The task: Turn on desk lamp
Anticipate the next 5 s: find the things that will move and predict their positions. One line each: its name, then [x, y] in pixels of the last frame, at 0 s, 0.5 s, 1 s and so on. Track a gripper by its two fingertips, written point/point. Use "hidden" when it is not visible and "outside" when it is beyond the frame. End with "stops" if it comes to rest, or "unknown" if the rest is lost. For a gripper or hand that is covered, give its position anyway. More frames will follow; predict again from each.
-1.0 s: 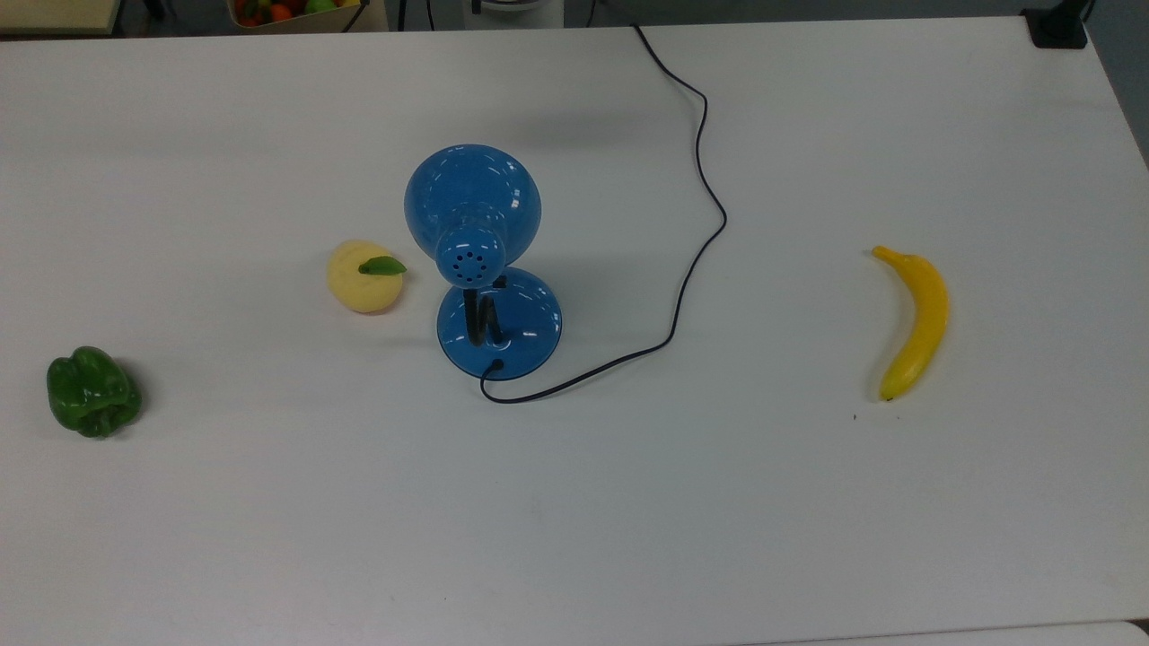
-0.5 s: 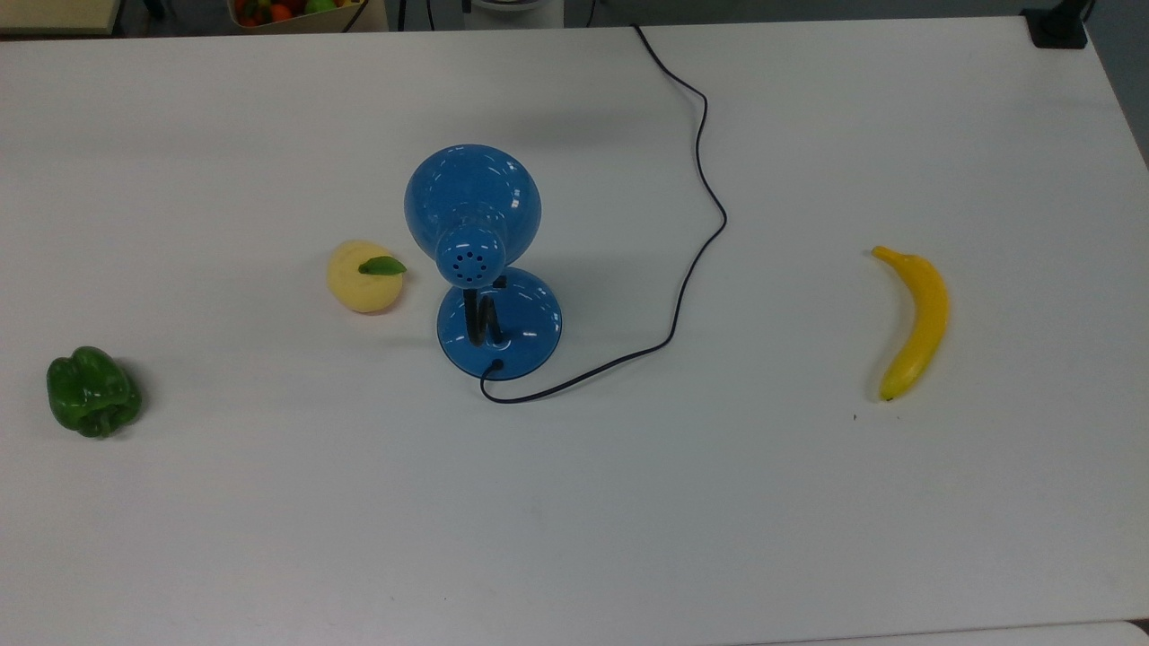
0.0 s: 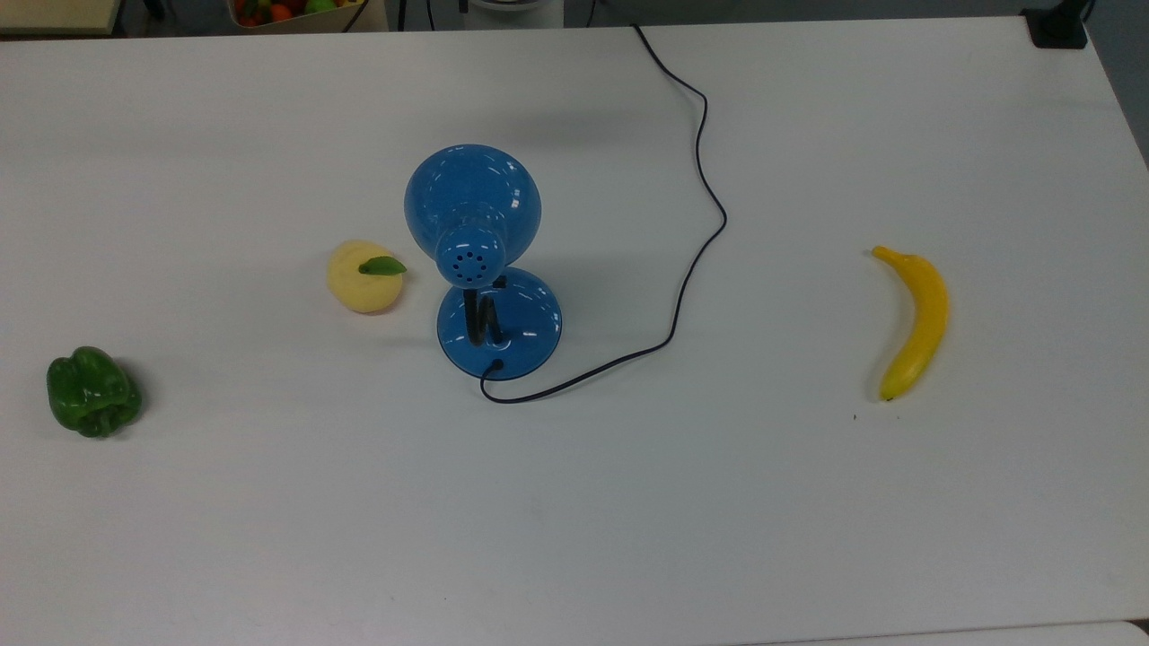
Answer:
black robot gripper: outside outside outside outside [419, 62]/[426, 62] [441, 127]/[449, 127] [469, 198]/[476, 198] [485, 249]/[492, 249] [489, 258]/[496, 258] [490, 266]/[497, 266] [492, 273]/[499, 273]

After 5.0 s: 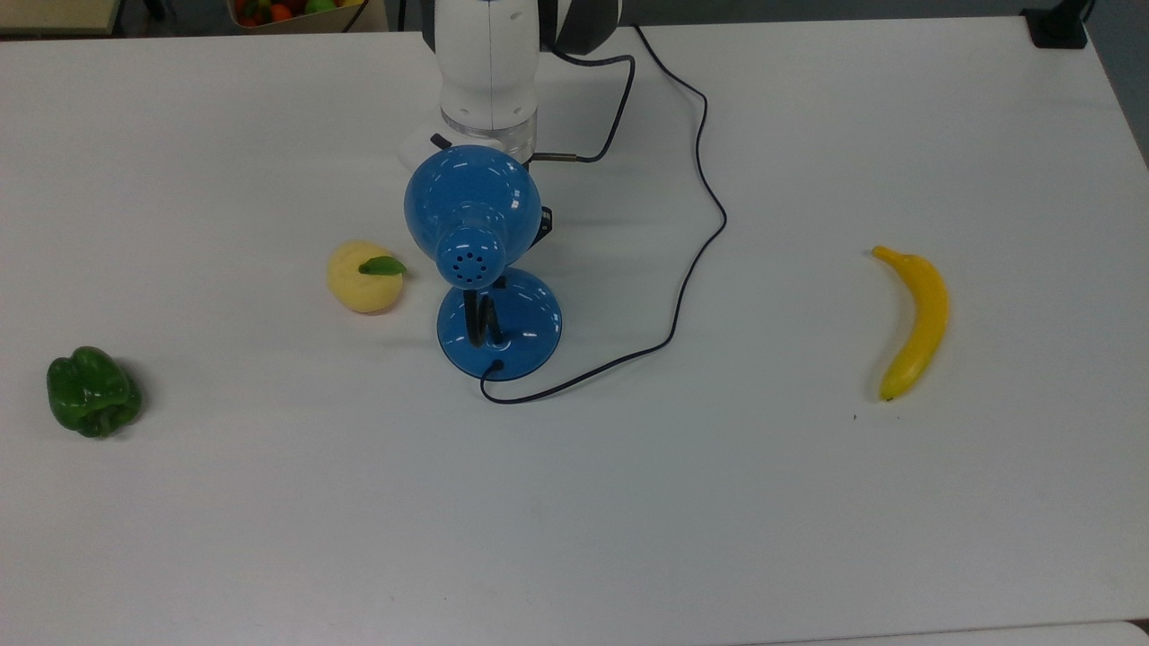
black robot gripper: [492, 273]/[499, 273] [495, 276]/[503, 276] [497, 280]/[504, 280] [499, 287]/[506, 287] [499, 287]/[506, 287] [492, 266]/[500, 266] [482, 208]/[489, 208] [463, 120]/[470, 120] [442, 56]/[450, 56] outside outside

